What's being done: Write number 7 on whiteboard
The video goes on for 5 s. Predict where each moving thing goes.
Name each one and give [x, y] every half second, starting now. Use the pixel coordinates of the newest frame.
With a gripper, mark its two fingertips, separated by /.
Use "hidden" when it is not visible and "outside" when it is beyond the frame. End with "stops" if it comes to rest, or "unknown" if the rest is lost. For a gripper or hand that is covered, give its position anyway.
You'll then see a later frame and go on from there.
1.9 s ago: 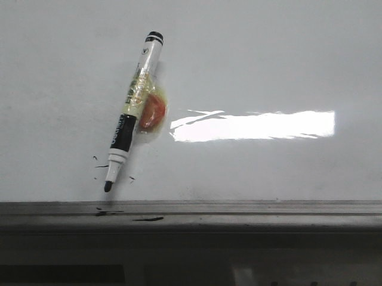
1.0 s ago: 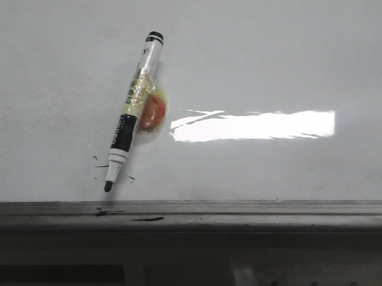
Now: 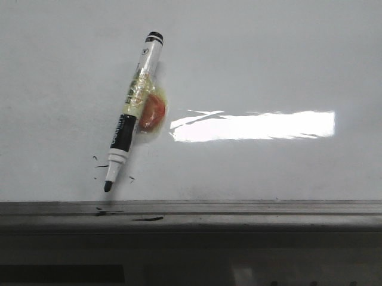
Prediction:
black and white marker with taped red magnet: [134, 109] [134, 109] [134, 109] [122, 102] [133, 61] [150, 26] [160, 12] [157, 39] [185, 23] hidden [180, 0]
left gripper: outside [8, 119]/[0, 122] [131, 131]/[119, 136] [125, 132]/[114, 137] [133, 108]/[119, 117] [151, 95]/[133, 108] [164, 97]/[143, 111] [159, 142]/[137, 156] outside outside outside

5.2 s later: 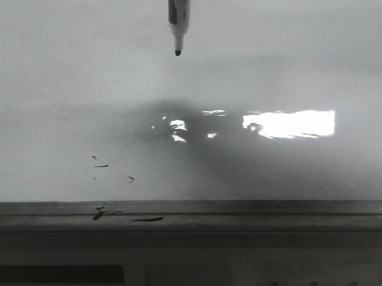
black and white marker with taped red magnet: [180, 0] [170, 7] [176, 17] [180, 23] [216, 15] [236, 39] [232, 95] hidden [251, 13] [249, 33] [253, 33]
left gripper: outside outside outside outside outside outside outside outside outside [198, 144]/[158, 72] [204, 140]/[164, 66]
right gripper: outside outside [163, 0]/[172, 0] [164, 0]/[173, 0] [196, 0]/[205, 0] [205, 22]/[215, 16] [185, 66]/[197, 48] outside outside outside outside

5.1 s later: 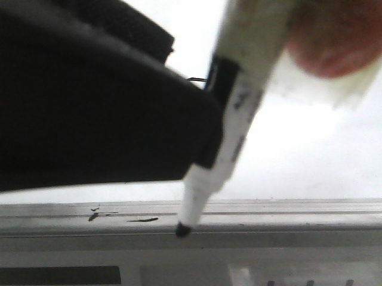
black and white marker with taped red magnet: [254, 33] [233, 0] [201, 0] [173, 0] [152, 0] [141, 12] [111, 32] [111, 20] [115, 0] [122, 8] [146, 13]
left gripper: [204, 140]/[164, 66] [202, 136]/[166, 66] [200, 133]/[163, 86] [192, 122]/[164, 90] [181, 109]/[167, 85] [163, 177]/[150, 150] [134, 136]/[118, 129] [137, 85]/[118, 88] [145, 31]/[125, 36] [150, 57]/[130, 63] [169, 89]/[148, 91]

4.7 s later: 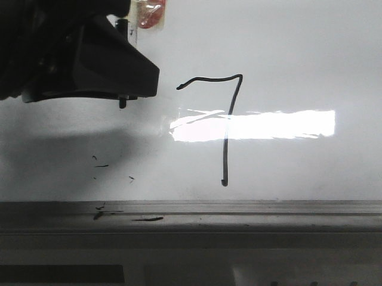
black and white marker with taped red magnet: [129, 12] [153, 13] [164, 24] [111, 12] [60, 33] [89, 52] [116, 62] [131, 60] [133, 61] [132, 60] [133, 64]
left gripper: [155, 82]/[135, 86] [175, 92]/[154, 92] [173, 116]/[152, 114] [128, 89]/[110, 94] [76, 98]/[60, 101] [105, 113]/[88, 118] [131, 120]/[115, 125] [146, 118]/[129, 123] [146, 118]/[129, 123] [146, 118]/[129, 122] outside

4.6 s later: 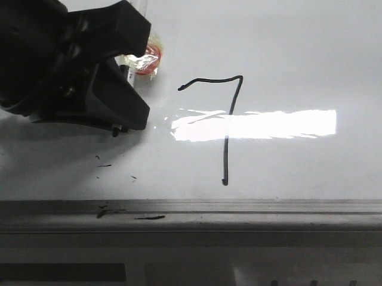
black and white marker with taped red magnet: [131, 60] [133, 65] [135, 70] [137, 74] stops

